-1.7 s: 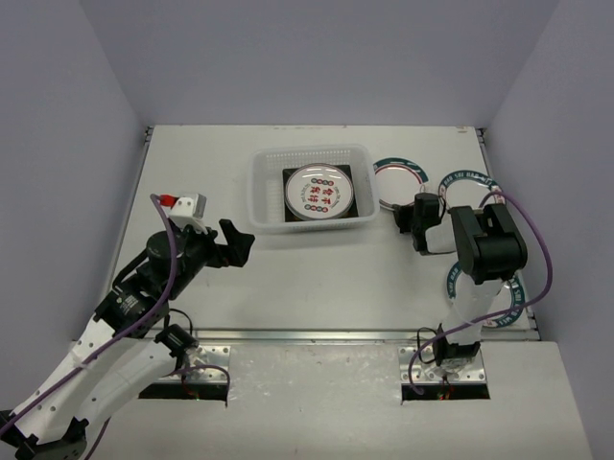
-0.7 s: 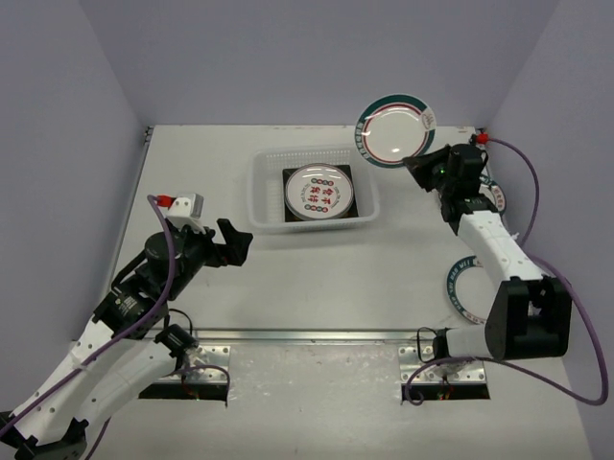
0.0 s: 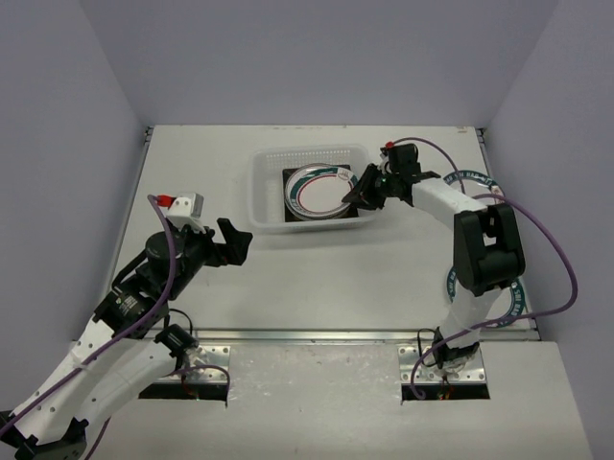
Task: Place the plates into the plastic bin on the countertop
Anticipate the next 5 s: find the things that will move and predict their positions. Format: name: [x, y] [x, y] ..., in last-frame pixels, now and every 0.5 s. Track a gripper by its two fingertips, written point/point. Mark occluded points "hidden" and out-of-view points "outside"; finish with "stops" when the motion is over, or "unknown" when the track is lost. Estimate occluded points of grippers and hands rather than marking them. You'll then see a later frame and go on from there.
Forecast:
plate with lettered teal rim: [472, 198] [472, 198] [472, 198] [472, 198] [474, 199] [469, 201] [454, 157] [356, 174] [314, 189] stops
robot's right gripper: [343, 200]/[347, 203] [348, 183]/[373, 194] [422, 178]/[456, 182] [430, 202]/[457, 191] [438, 198]/[454, 192] [445, 201]/[445, 201] [421, 157]/[421, 157] [322, 179]/[322, 179] [300, 205]/[307, 191] [305, 205]/[325, 178] [414, 228]/[451, 231]

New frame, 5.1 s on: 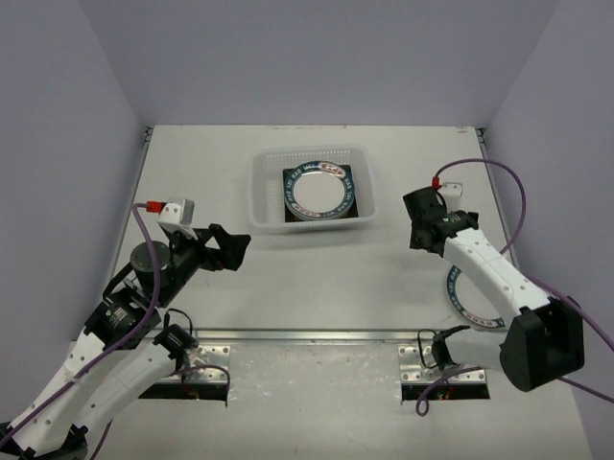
plate with lettered teal rim: [485, 291] [485, 291] [494, 297] [498, 299] [492, 282] [472, 247] [425, 192] [362, 190] [317, 192] stops
robot's left gripper: [214, 229]/[248, 235] [216, 230]/[249, 237] [218, 230]/[250, 238] [215, 230]/[248, 238] [215, 230]/[248, 237] [214, 229]/[247, 236] [212, 229]/[245, 235] [201, 229]/[235, 233] stops
robot's right gripper: [429, 243]/[465, 248] [446, 270]/[476, 274] [458, 273]/[478, 275] [464, 279]/[466, 280] [463, 273]/[463, 273] [446, 242]/[446, 242] [415, 198]/[415, 198] [331, 192]/[331, 192] [303, 203]/[304, 198] [308, 216]/[322, 186] [333, 213]/[360, 191]

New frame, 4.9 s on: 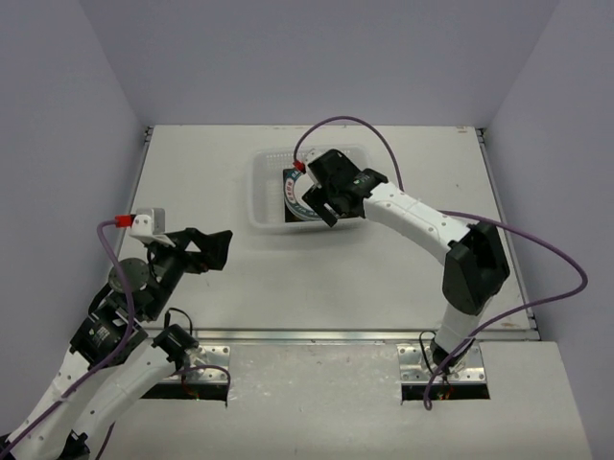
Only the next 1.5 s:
robot's left gripper: [195, 229]/[230, 231] [193, 218]/[230, 212] [153, 225]/[190, 212] [158, 226]/[195, 216]
robot's right gripper: [333, 212]/[357, 188] [398, 214]/[437, 208] [439, 238]/[479, 241] [433, 254]/[473, 256]

